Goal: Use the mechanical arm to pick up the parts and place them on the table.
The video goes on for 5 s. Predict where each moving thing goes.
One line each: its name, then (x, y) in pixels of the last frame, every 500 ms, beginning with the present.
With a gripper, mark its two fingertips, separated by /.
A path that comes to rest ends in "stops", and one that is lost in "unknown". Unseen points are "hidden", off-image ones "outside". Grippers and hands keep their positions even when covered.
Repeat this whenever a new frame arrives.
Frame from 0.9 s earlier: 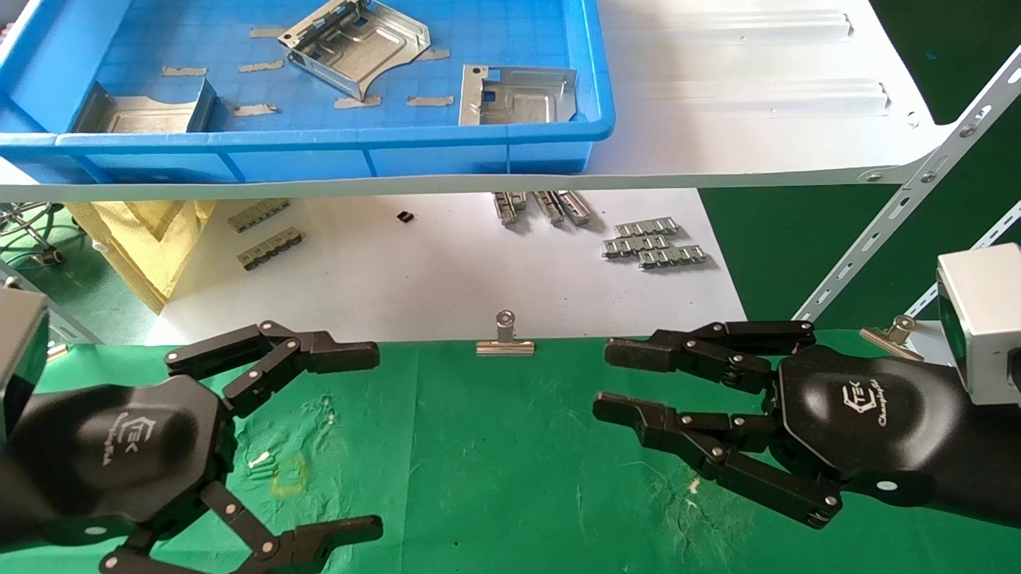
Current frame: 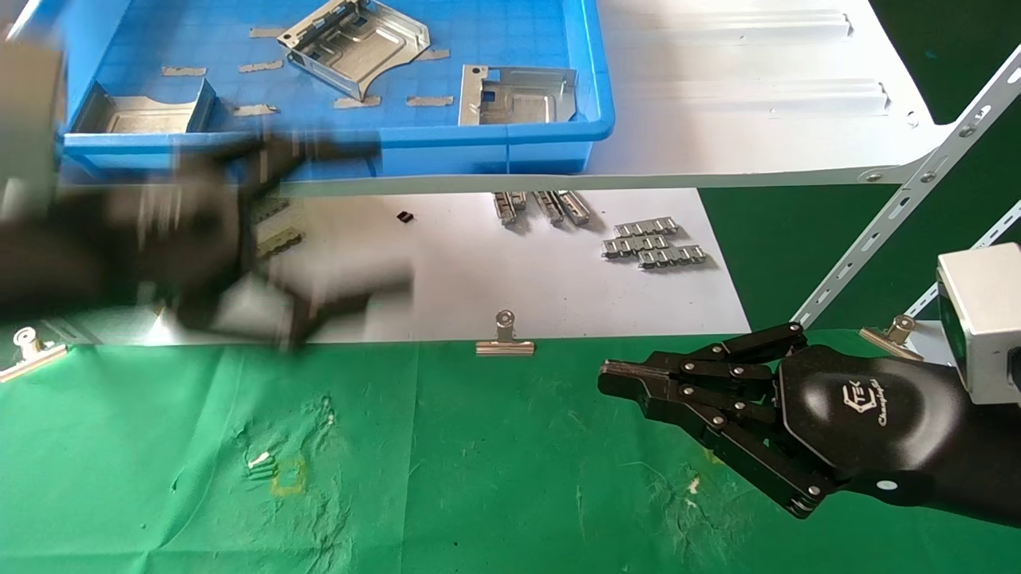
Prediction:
stamped metal bracket: (357, 45) (357, 45) (357, 45) (358, 45) (361, 45) (370, 0) (402, 115) (350, 268) (298, 422) (281, 477) (281, 477)
robot's left gripper: (396, 225)/(363, 128) outside (352, 22)/outside (355, 19)/outside (343, 0)/outside outside (391, 44)/(386, 29) (344, 286)/(344, 272) (302, 423)/(304, 411) (298, 423)/(299, 410) (314, 385)/(310, 354)
robot's right gripper: (601, 376)/(602, 369) (601, 376)/(602, 369) (601, 377)/(602, 367) (602, 395)/(607, 352) (611, 430)/(622, 327) (623, 450)/(635, 315) stops

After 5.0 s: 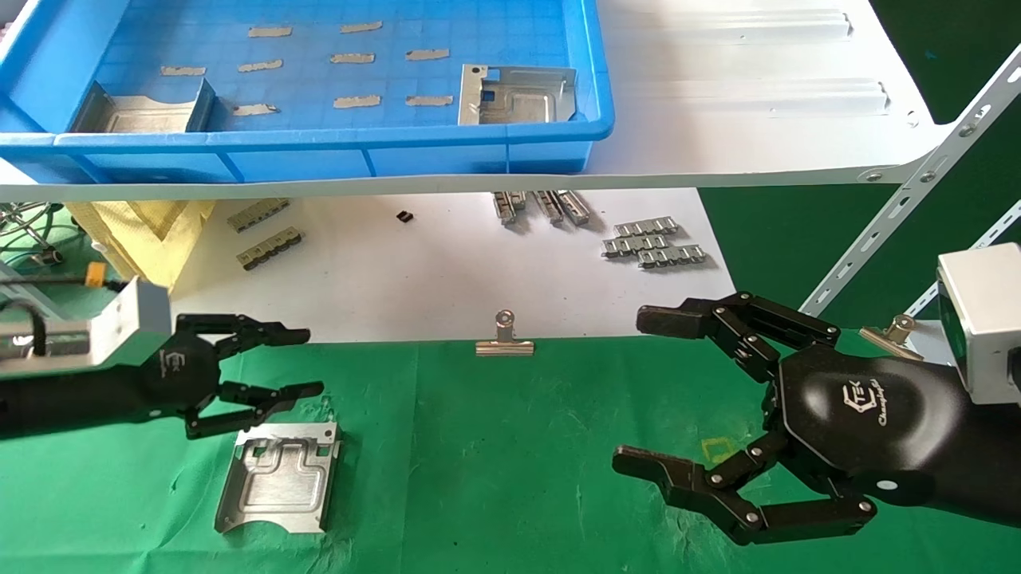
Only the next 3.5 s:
robot's left gripper: (314, 385)/(310, 354) (317, 392)/(305, 334) (338, 396)/(323, 321) (357, 401)/(342, 315) (369, 427)/(357, 324) (377, 495)/(372, 358) (377, 516)/(374, 369) (377, 508)/(373, 365)

